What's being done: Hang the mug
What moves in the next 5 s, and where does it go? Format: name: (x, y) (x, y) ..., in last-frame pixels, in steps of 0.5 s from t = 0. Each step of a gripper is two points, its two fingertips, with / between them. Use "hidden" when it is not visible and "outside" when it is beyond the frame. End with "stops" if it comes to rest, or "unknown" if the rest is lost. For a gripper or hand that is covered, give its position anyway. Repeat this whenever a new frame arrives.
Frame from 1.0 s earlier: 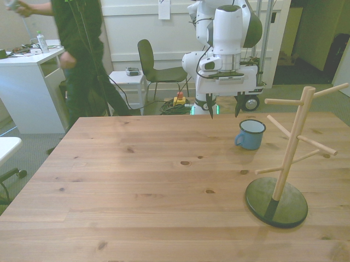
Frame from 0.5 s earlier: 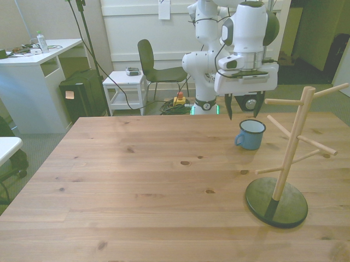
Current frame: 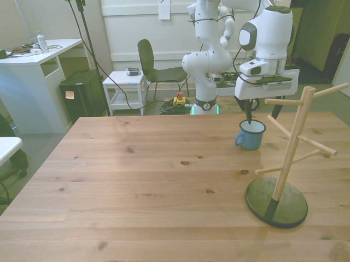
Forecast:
blue mug: (250, 135) (250, 134) (249, 134) (249, 134) (247, 135) (238, 132) (240, 110) (248, 99) (256, 98) (265, 104) (273, 105)
robot gripper: (250, 124)/(273, 121) (247, 128)/(269, 126) (247, 129)/(266, 127) (247, 130)/(262, 129) (249, 132)/(257, 130) (249, 132)/(252, 132) (252, 112)/(255, 113) (261, 100)/(264, 101) (269, 99)/(272, 100) (279, 105)/(282, 106) (287, 107)/(291, 108)

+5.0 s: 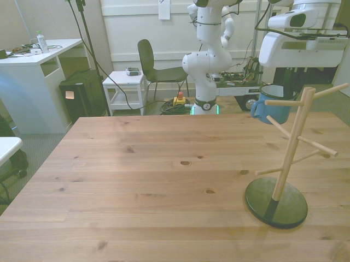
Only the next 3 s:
blue mug: (272, 105) (276, 109) (278, 114) (277, 121) (271, 131) (265, 141) (261, 147)
robot gripper: (287, 106)/(290, 108) (290, 110)/(293, 111) (294, 115)/(297, 116) (294, 116)/(300, 117) (287, 108)/(302, 109) (280, 99)/(303, 100) (276, 93)/(304, 94)

